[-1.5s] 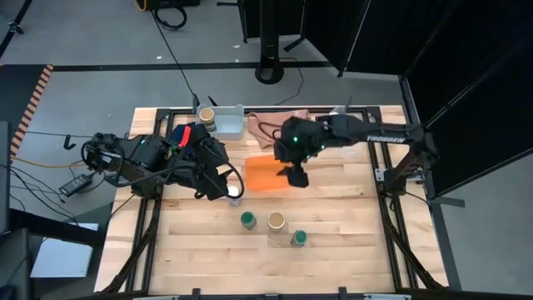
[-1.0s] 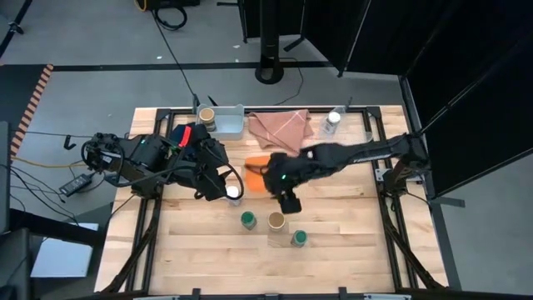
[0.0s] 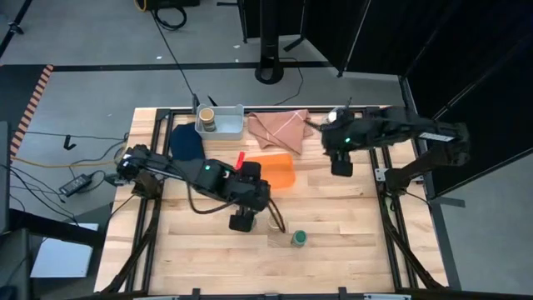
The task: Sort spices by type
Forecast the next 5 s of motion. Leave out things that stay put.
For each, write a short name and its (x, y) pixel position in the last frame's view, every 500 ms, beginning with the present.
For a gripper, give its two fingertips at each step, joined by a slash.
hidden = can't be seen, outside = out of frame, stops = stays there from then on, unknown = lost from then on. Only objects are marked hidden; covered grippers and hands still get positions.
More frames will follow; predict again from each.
robot's left gripper: (261, 186)/(258, 209) (278, 200)/(272, 222) (286, 205)/(279, 226) (284, 206)/(277, 227) (286, 207)/(278, 227) (284, 213)/(276, 232) (284, 209)/(277, 228) stops
robot's right gripper: (324, 154)/(326, 138) (335, 145)/(337, 129) stops

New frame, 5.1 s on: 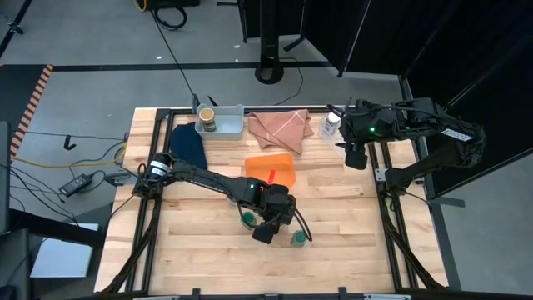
robot's left gripper: (283, 212)/(278, 226) (280, 207)/(275, 222) (280, 194)/(275, 210) (272, 183)/(267, 199) (273, 169)/(269, 186) (259, 132)/(263, 148) (237, 111)/(249, 123) (227, 98)/(242, 103) (217, 93)/(233, 95) (221, 111)/(236, 112) (224, 108)/(238, 106)

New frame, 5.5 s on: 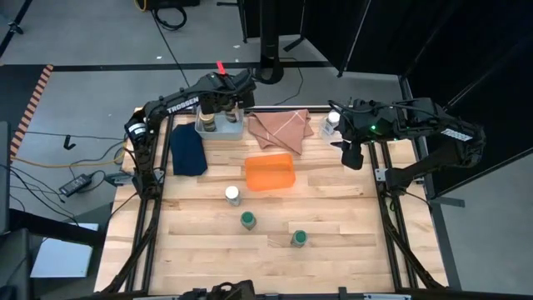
robot's left gripper: (223, 106)/(237, 104) (222, 107)/(236, 103) (223, 113)/(237, 109) (223, 113)/(236, 110) (224, 119)/(237, 115) (226, 119)/(239, 116) (226, 120)/(241, 119) (226, 120)/(242, 121) (225, 108)/(241, 111) (239, 103)/(251, 114) (241, 143)/(251, 161)

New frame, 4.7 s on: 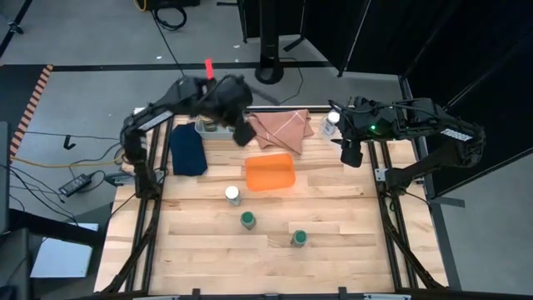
robot's left gripper: (239, 116)/(249, 130) (239, 162)/(249, 181) (234, 209)/(239, 229) (247, 215)/(251, 235) (250, 210)/(250, 230) (245, 209)/(243, 228) (254, 212)/(251, 231) (256, 210)/(254, 228) (255, 209)/(252, 227) (254, 211)/(251, 228) (253, 214)/(251, 225)
robot's right gripper: (332, 142)/(335, 127) (331, 142)/(335, 127) (328, 143)/(331, 128) (326, 142)/(329, 127) (326, 142)/(329, 127) (320, 143)/(323, 129) (310, 149)/(313, 135) (310, 147)/(313, 133) stops

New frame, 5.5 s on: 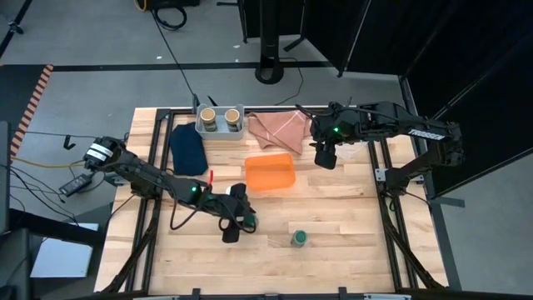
spice jar with green lid: (250, 222) (254, 211) (255, 195) (255, 184) (255, 175) (255, 166) (256, 165) (258, 166) stops
robot's left gripper: (256, 213)/(254, 224) (258, 203)/(258, 215) (260, 185)/(260, 196) (259, 163)/(262, 174) (262, 146)/(268, 155) (257, 153)/(264, 161) (256, 154)/(262, 161) (260, 156)/(266, 163) (259, 155)/(268, 164) (258, 152)/(267, 162) (260, 140)/(268, 153)
robot's right gripper: (310, 145)/(314, 132) (310, 145)/(314, 132) (310, 145)/(314, 132) (310, 145)/(314, 132) (310, 145)/(314, 132) (310, 145)/(314, 132) (309, 144)/(313, 131) (309, 144)/(312, 131) (309, 144)/(312, 131) (309, 146)/(312, 131) (307, 163)/(308, 145)

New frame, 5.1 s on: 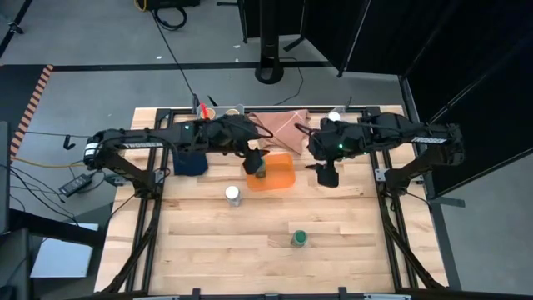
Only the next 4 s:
robot's left gripper: (262, 136)/(269, 150) (261, 126)/(265, 145) (234, 153)/(230, 178) (215, 167)/(207, 193) (211, 153)/(206, 180) (198, 141)/(195, 167) (193, 137)/(190, 163) stops
robot's right gripper: (306, 168)/(307, 150) (298, 198)/(297, 178) (291, 230)/(292, 211) (295, 239)/(299, 221) (265, 221)/(269, 203) (237, 208)/(241, 190) (229, 197)/(234, 180) (224, 196)/(229, 177) (223, 198)/(228, 180)

